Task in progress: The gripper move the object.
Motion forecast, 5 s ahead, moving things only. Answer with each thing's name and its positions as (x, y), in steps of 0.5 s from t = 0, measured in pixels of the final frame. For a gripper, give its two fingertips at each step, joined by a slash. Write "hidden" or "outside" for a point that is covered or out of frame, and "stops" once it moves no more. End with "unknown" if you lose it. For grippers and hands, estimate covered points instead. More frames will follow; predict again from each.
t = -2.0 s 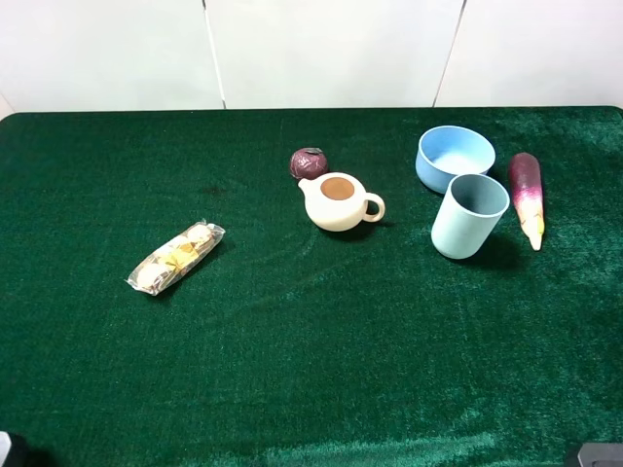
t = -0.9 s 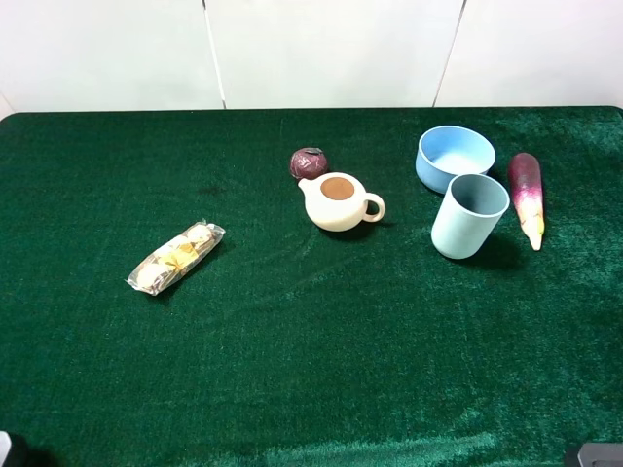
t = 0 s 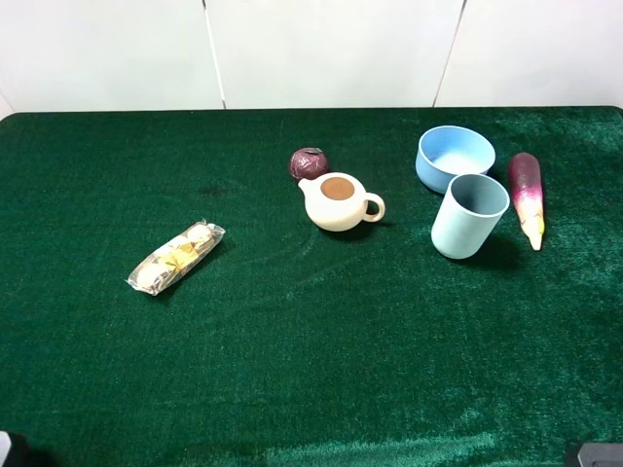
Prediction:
black robot gripper: outside (7, 139)/(13, 126) (131, 70)/(139, 55) (258, 58)/(266, 45) (371, 75)/(381, 64) (453, 123)/(463, 114) (482, 164)/(492, 154) (483, 185)/(490, 176) (477, 184)/(483, 175) (476, 189)/(482, 180) (480, 208)/(487, 197)

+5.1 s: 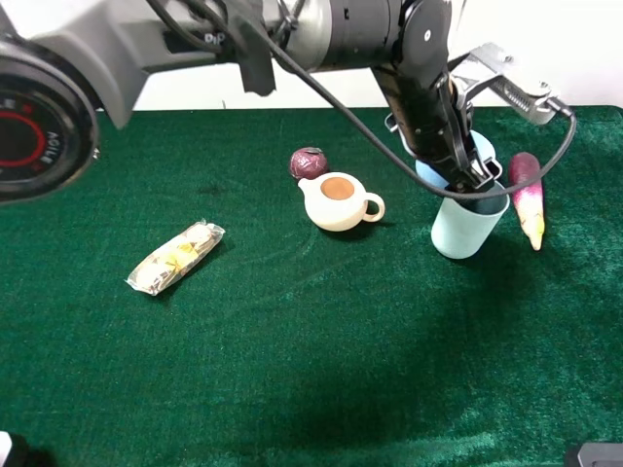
pale blue tall cup: (469, 215) (469, 216) (467, 219) (468, 219) (467, 217) (464, 220) (467, 219) (466, 220) (463, 210) (443, 177) (402, 134)
black robot gripper: (481, 212)/(488, 201) (479, 217)/(487, 205) (477, 228)/(486, 214) (477, 229)/(487, 213) (473, 233)/(489, 210) (471, 227)/(481, 211) (472, 225)/(480, 213) (470, 226)/(478, 214) (468, 215)/(476, 203) (449, 177)/(458, 165) (408, 128)/(418, 116)

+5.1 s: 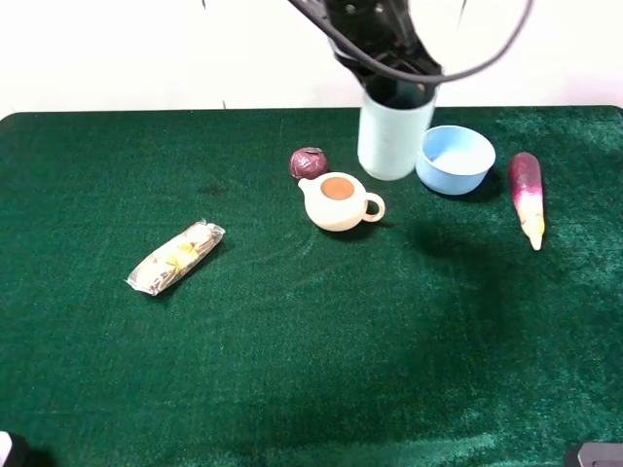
pale blue tall cup: (395, 127) (314, 105) (252, 106) (198, 130) (159, 162) (114, 191) (76, 198) (78, 192) (89, 197) (92, 199) (92, 201)
black robot gripper: (401, 120)/(412, 108) (310, 90)/(324, 79) (244, 90)/(258, 79) (189, 114)/(203, 103) (150, 149)/(165, 137) (106, 181)/(120, 169) (67, 190)/(82, 179) (68, 186)/(82, 174) (81, 193)/(93, 181) (85, 197)/(97, 184) (85, 201)/(101, 180)

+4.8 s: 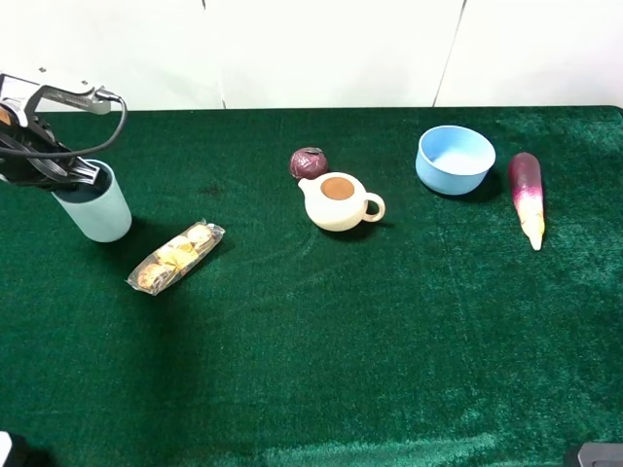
black robot gripper: (85, 198)/(98, 183) (85, 204)/(105, 175) (83, 203)/(103, 175) (75, 198)/(95, 173) (59, 183)/(75, 166) outside outside outside outside outside outside

